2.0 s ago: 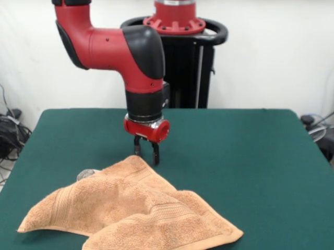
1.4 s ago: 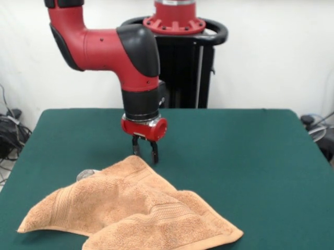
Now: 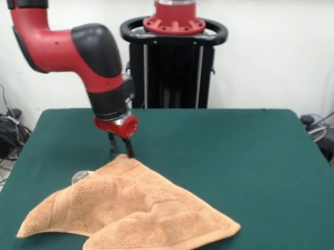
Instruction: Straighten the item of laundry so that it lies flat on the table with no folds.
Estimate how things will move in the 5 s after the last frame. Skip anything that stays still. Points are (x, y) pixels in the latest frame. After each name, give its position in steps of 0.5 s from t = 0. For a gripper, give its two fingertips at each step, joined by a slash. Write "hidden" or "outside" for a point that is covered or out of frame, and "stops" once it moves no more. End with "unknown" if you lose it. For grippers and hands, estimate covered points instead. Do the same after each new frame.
orange towel: (128, 209) (124, 207) (124, 207) (124, 206) (123, 205) (123, 205) (123, 205) (125, 201) (132, 191) (140, 182) (142, 182)
gripper: (132, 155)/(120, 151) (123, 154)/(112, 149) (123, 155)/(113, 151) (120, 155)/(117, 153) (120, 155)/(117, 153) (120, 154)/(117, 153) (120, 153)/(117, 152) (124, 150)/(121, 148) (146, 134)/(144, 132) (158, 121)/(155, 119) (164, 110)/(164, 110)

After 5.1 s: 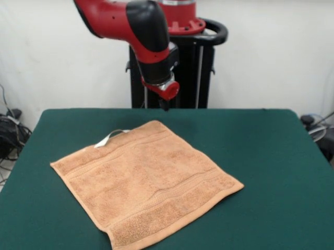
gripper: (166, 108)/(166, 108) (176, 104)/(176, 104) (178, 105)/(178, 105) (174, 103)/(174, 103) (173, 104)/(173, 104) (162, 117)/(162, 117) (145, 143)/(145, 143) (130, 175)/(130, 175) (139, 187)/(124, 181) (139, 193)/(124, 187) (128, 194)/(128, 194)

